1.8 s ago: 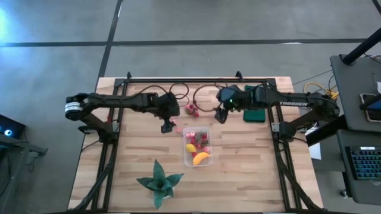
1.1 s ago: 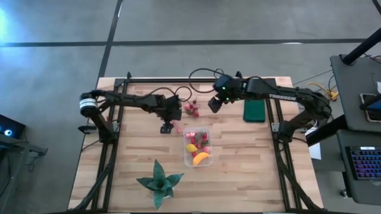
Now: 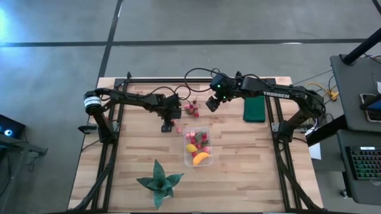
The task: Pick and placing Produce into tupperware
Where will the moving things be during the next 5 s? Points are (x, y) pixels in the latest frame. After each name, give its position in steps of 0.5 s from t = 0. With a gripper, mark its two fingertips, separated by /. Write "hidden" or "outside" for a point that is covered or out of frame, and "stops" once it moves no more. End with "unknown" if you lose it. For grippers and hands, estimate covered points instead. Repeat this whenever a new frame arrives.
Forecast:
pink radish: (174, 122) (175, 122) (175, 122) (175, 121) (179, 121) (188, 130) (196, 142) (200, 148) stops
robot's left gripper: (175, 119)/(175, 125) (175, 120)/(174, 125) (175, 121)/(175, 124) (175, 121)/(174, 123) (178, 119)/(177, 122) (191, 129)/(190, 131) (195, 141)/(194, 145) (185, 127)/(186, 136) (172, 127)/(173, 136) (166, 120)/(167, 129) (165, 119)/(167, 127)
robot's right gripper: (209, 101)/(215, 96) (207, 106)/(212, 100) (208, 104)/(213, 98) (207, 101)/(213, 97) (208, 98)/(214, 94) (211, 103)/(217, 99) (212, 103)/(218, 99) (212, 104)/(217, 100) (207, 100)/(212, 97) (196, 99)/(203, 98) (194, 101)/(201, 99)

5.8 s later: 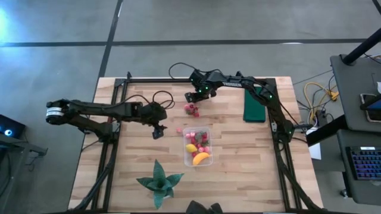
dark red cherry: (195, 102) hidden hidden hidden hidden (193, 141) stops
robot's right gripper: (193, 102)/(197, 101) (193, 102)/(196, 101) (194, 102)/(196, 102) (198, 116)/(200, 114) (194, 133)/(195, 128) (197, 120)/(201, 116) (193, 124)/(197, 119) (192, 126)/(196, 121) (192, 126)/(195, 122) (193, 125)/(195, 123) (192, 121)/(193, 119)

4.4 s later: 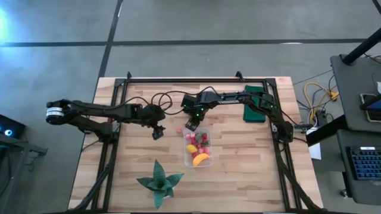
robot's right gripper: (193, 125)/(195, 123) (189, 118)/(190, 116) (200, 139)/(200, 136) (199, 138)/(200, 130) (198, 107)/(203, 100) (195, 107)/(198, 101) (196, 111)/(197, 106) (195, 112)/(196, 106) (195, 111)/(196, 107) (196, 111)/(196, 109) (195, 106)/(196, 104)

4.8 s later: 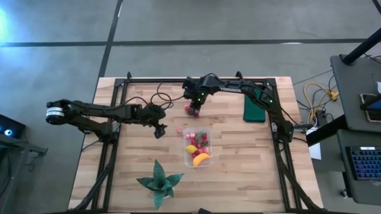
small pink fruit: (179, 130) (179, 130) (179, 130) (179, 130) (179, 130) (179, 130) (179, 130) (179, 129) (182, 127) (188, 133) (190, 139)
robot's left gripper: (164, 118)/(168, 126) (165, 117)/(169, 125) (167, 116)/(170, 124) (166, 118)/(171, 124) (172, 121)/(173, 130) (179, 126)/(179, 134) (180, 127)/(180, 134) (180, 129)/(180, 132) (183, 123)/(183, 125) (191, 132)/(190, 135) (193, 136)/(192, 142)
robot's right gripper: (193, 109)/(194, 106) (200, 116)/(200, 114) (201, 139)/(202, 135) (200, 139)/(202, 131) (202, 107)/(208, 102) (206, 96)/(212, 91) stops

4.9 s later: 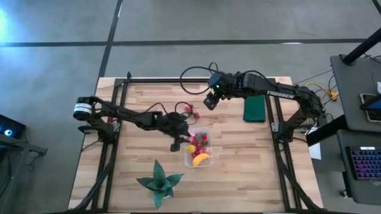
robot's left gripper: (192, 138)/(191, 142) (190, 122)/(192, 132) (172, 120)/(175, 127) (165, 118)/(169, 123) (168, 112)/(171, 118) stops
robot's right gripper: (208, 95)/(214, 89) (213, 103)/(217, 97) (208, 102)/(212, 96) (205, 103)/(209, 98) (204, 107)/(208, 102) (201, 103)/(205, 99) (202, 109)/(206, 104) (198, 119)/(200, 113) (195, 120)/(197, 113) (192, 119)/(194, 112) (195, 117)/(198, 112)

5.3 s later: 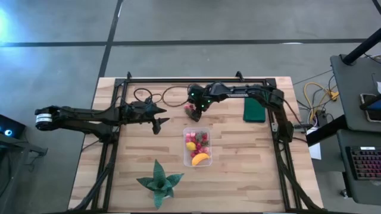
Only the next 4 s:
robot's left gripper: (167, 111)/(170, 118) (167, 111)/(169, 118) (166, 111)/(169, 118) (166, 112)/(169, 118) (166, 111)/(169, 118) (166, 112)/(169, 118) (166, 112)/(169, 119) (167, 114)/(170, 120) (175, 109)/(176, 116)
robot's right gripper: (192, 116)/(196, 110) (189, 117)/(191, 111) (192, 118)/(194, 112) (194, 117)/(195, 113) (194, 113)/(196, 109) (202, 120)/(204, 115) (201, 139)/(202, 134) (199, 141)/(203, 132) (204, 112)/(210, 105)

